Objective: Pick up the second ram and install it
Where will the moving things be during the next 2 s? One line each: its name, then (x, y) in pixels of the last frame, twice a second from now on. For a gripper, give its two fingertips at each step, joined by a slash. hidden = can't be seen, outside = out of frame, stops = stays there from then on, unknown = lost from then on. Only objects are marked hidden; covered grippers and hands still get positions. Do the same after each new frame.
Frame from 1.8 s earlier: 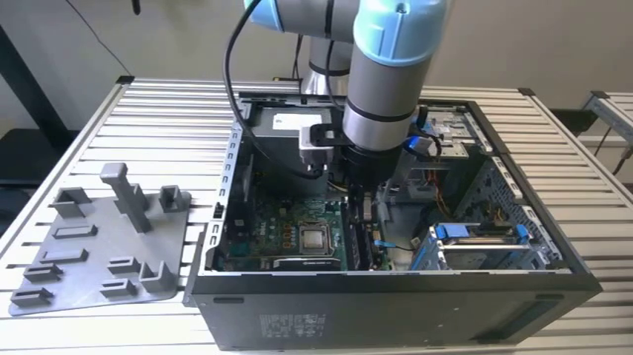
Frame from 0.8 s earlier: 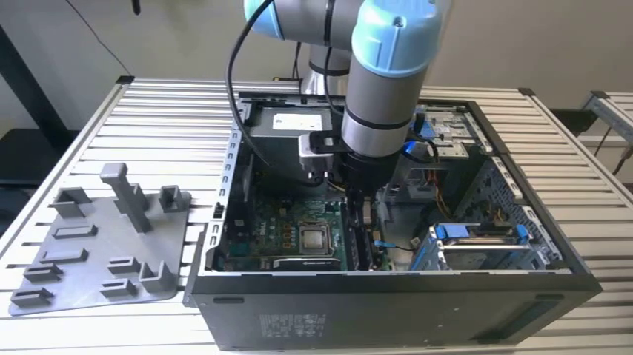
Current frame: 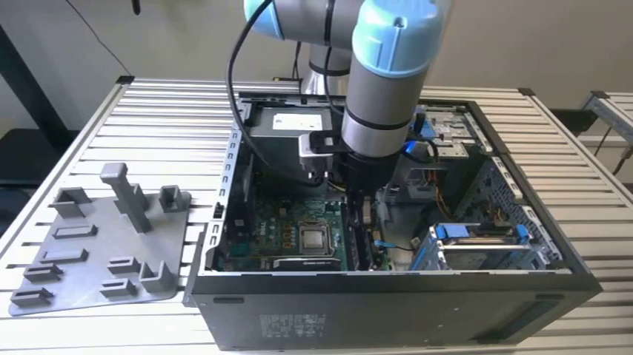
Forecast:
gripper: (353, 223)/(353, 224) (355, 216)/(355, 217) (357, 208)/(357, 208) stops

